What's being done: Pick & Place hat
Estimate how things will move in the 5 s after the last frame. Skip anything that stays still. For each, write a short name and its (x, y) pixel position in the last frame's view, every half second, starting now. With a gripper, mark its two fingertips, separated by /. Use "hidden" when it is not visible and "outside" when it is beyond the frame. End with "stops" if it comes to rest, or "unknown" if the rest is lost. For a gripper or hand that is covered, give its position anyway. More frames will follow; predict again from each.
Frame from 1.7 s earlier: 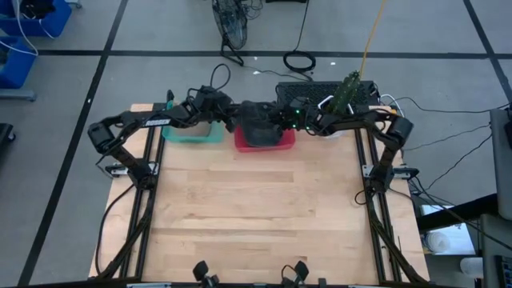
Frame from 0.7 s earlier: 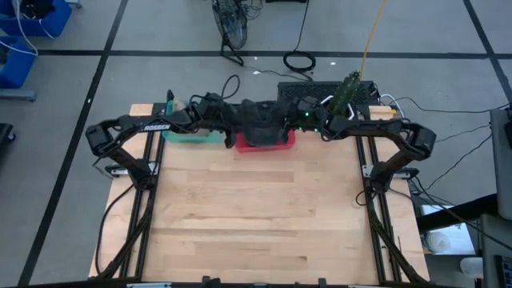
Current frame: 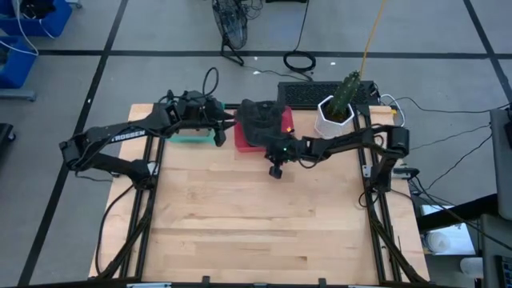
robot's left gripper: (235, 117)/(237, 122) (233, 118)/(235, 123) (233, 118)/(235, 123) (233, 121)/(235, 126) (240, 146)/(240, 151) (242, 147)/(243, 152) (243, 139)/(244, 144) (238, 140)/(239, 145) (235, 141)/(236, 146) (234, 135)/(235, 140) (230, 149)/(229, 155)
robot's right gripper: (263, 156)/(263, 156) (260, 147)/(260, 147) (259, 142)/(259, 142) (258, 145)/(258, 145) (265, 151)/(265, 151) (271, 154)/(271, 154) (279, 161)/(279, 161) (283, 143)/(283, 143) (281, 142)/(281, 142) (282, 149)/(282, 149) (306, 163)/(306, 163)

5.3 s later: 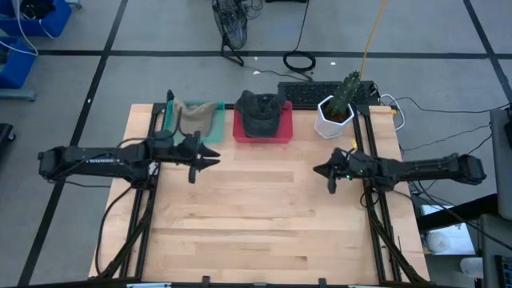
robot's left gripper: (222, 155)/(221, 161) (211, 164)/(210, 170) (210, 170)/(210, 175) (207, 169)/(207, 174) (203, 167)/(202, 172) stops

